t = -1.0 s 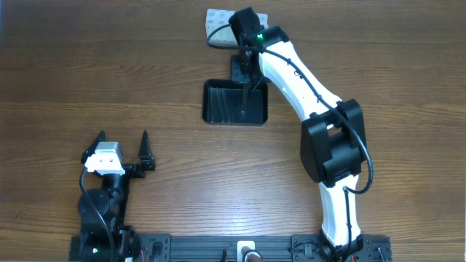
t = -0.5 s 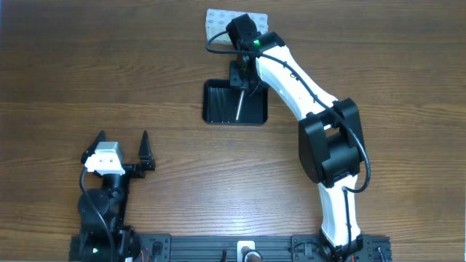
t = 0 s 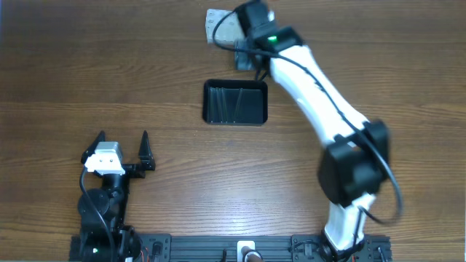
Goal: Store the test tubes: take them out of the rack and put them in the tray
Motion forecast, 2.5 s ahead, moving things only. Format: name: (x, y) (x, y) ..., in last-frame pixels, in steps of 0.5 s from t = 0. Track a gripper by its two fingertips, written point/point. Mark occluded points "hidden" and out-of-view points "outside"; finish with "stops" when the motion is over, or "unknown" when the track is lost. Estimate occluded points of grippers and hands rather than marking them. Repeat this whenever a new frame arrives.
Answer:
right gripper: (244, 68)/(260, 72) (332, 20)/(366, 10) (338, 103)/(384, 112) (326, 127)/(371, 132) stops

